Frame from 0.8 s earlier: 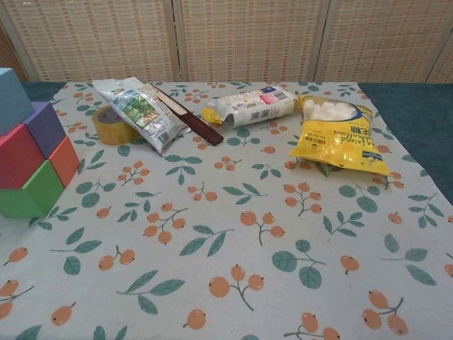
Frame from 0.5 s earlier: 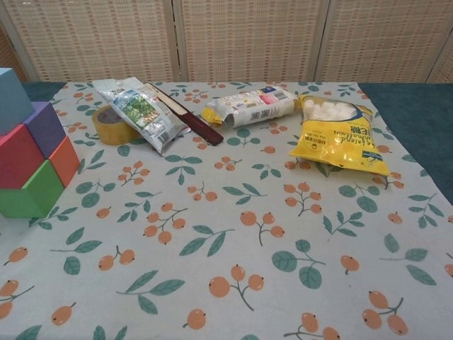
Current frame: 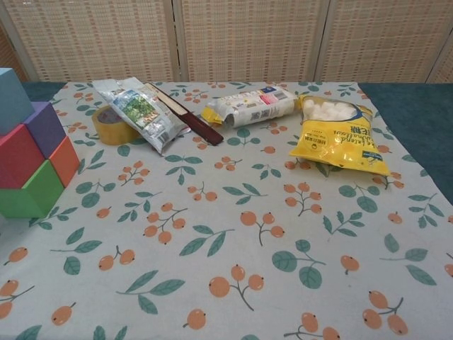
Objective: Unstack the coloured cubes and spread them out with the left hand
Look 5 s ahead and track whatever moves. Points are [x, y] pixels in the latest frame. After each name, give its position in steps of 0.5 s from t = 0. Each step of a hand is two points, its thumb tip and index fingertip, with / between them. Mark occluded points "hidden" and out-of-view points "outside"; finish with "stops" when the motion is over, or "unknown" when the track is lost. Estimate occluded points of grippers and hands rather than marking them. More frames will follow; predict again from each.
light blue cube: [4, 101] [2, 101] [3, 90] [43, 81] [143, 139] [193, 186] [197, 194] stops
red cube: [9, 156] [7, 158] [6, 159] [8, 158] [9, 157] [9, 157] [9, 157] [9, 157] [11, 156] [51, 171] [102, 191]
green cube: [26, 188] [26, 188] [26, 188] [26, 188] [26, 188] [26, 188] [26, 188] [26, 188] [26, 189] [42, 189] [62, 188]
left robot hand: outside outside [12, 94]/[26, 75] [69, 81]/[68, 74] [175, 143]/[175, 130] [218, 191]/[241, 143] [117, 172]/[154, 94] outside outside outside [99, 207]/[140, 136]

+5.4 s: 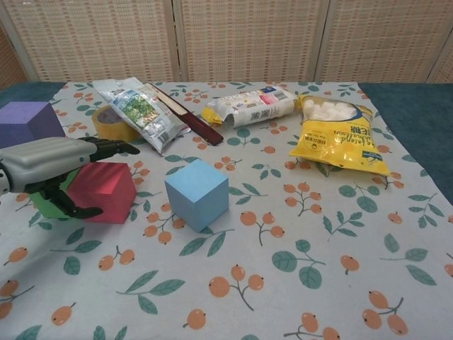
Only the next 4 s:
red cube: [102, 191] [108, 184] [57, 240] [81, 247] stops
purple cube: [28, 130] [28, 130] [28, 130] [28, 130] [28, 130] [33, 125] [67, 113] [132, 151] [134, 151]
left robot hand: [101, 211]/[138, 152] [111, 200]/[137, 160] [54, 263]/[103, 209] [21, 235]/[82, 150] [11, 132]/[42, 66] [29, 141]/[52, 94] [69, 126]/[85, 88] [133, 165]/[149, 126] [105, 148]/[134, 97]

